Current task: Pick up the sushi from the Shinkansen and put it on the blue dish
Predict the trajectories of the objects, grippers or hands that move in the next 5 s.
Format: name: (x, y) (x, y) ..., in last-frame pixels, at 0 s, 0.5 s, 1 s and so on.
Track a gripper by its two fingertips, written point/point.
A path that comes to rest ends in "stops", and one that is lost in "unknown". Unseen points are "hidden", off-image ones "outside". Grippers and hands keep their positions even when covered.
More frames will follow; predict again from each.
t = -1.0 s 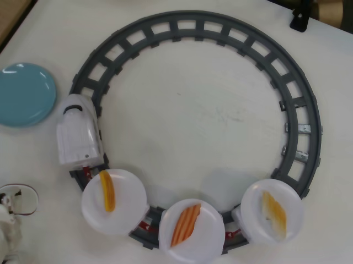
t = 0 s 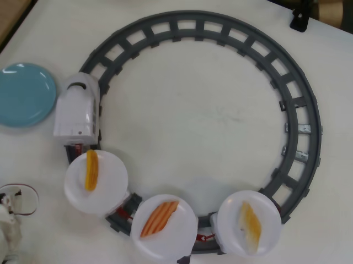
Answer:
orange striped salmon sushi: (159, 219) (146, 213) (135, 207) (124, 199) (113, 190) (104, 181) (96, 171) (90, 160) (85, 148) (69, 134) (32, 110)
yellow egg sushi: (92, 170) (85, 158) (80, 147) (77, 134) (75, 122) (74, 110) (75, 98) (77, 86) (81, 74) (86, 63) (92, 54)
pale yellow and white sushi: (250, 227) (235, 232) (221, 235) (207, 236) (191, 236) (176, 235) (161, 231) (147, 225) (133, 218) (121, 210) (110, 201)
white toy Shinkansen locomotive: (77, 109) (79, 98) (82, 88) (86, 79) (91, 70) (97, 62) (104, 54) (113, 46) (121, 39) (131, 33) (142, 27)
train car with white plate: (97, 182) (89, 171) (83, 160) (79, 148) (76, 136) (74, 124) (74, 112) (75, 100) (78, 88) (83, 77) (89, 67)
train car with white plate: (164, 227) (151, 223) (139, 217) (127, 211) (115, 202) (106, 193) (97, 183) (90, 172) (83, 160) (79, 148) (76, 136)
train car with white plate: (249, 223) (235, 228) (222, 230) (208, 231) (193, 232) (179, 231) (165, 228) (152, 223) (139, 217) (127, 210) (116, 201)
white robot gripper: (12, 245)/(15, 234) (11, 245)/(14, 233) (8, 244)/(12, 231) outside (0, 187)/(3, 165) (14, 173)/(23, 148) (40, 169)/(48, 144) (68, 170)/(74, 145) (73, 161)/(78, 140) (61, 142)/(64, 128) (24, 118)/(27, 104)

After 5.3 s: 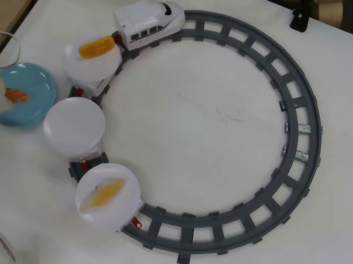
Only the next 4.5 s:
yellow egg sushi: (97, 47) (104, 38) (113, 30) (123, 24) (133, 18) (143, 12) (155, 8) (166, 5) (178, 4) (185, 4)
pale yellow and white sushi: (103, 195) (94, 183) (85, 171) (80, 158) (75, 144) (72, 131) (71, 118) (71, 105) (73, 92) (74, 85)
white toy Shinkansen locomotive: (148, 24) (161, 19) (172, 17) (183, 17) (195, 16) (207, 16) (218, 19) (228, 21) (239, 25) (245, 28)
train car with white plate: (93, 61) (100, 52) (107, 43) (117, 36) (126, 29) (136, 23) (146, 18) (157, 13) (169, 10) (176, 9)
train car with white plate: (74, 128) (74, 115) (74, 102) (78, 91) (82, 80) (87, 69) (93, 60) (101, 51) (109, 43) (114, 37)
train car with white plate: (109, 196) (99, 185) (91, 174) (85, 162) (80, 150) (76, 137) (74, 125) (74, 112) (75, 100) (76, 93)
white robot gripper: (0, 102)/(3, 88) (1, 104)/(4, 90) (10, 104)/(13, 81) outside outside outside outside (13, 244)/(17, 231) stops

